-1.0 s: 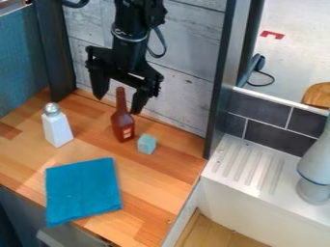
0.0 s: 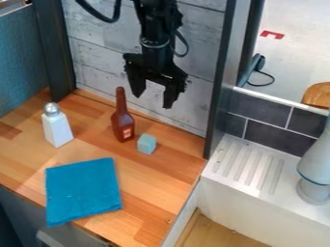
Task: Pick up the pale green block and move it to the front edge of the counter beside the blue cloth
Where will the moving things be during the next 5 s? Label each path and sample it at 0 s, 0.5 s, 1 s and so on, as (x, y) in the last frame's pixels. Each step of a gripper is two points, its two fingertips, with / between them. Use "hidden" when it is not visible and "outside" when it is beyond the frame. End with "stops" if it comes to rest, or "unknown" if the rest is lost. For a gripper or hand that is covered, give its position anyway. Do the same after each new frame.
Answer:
pale green block: (147, 144) (147, 144) (147, 144) (147, 144) (147, 144) (147, 144) (147, 144) (147, 143) (146, 143) (137, 140) (118, 185)
black robot gripper: (137, 97)/(167, 108) (132, 107)/(160, 121) (127, 117)/(153, 132) (120, 127)/(146, 142) (118, 136)/(144, 150) (119, 142)/(145, 154) (125, 144)/(150, 154) (131, 143)/(151, 151) (136, 142)/(152, 148) (126, 138)/(142, 145) (107, 184)/(121, 193)

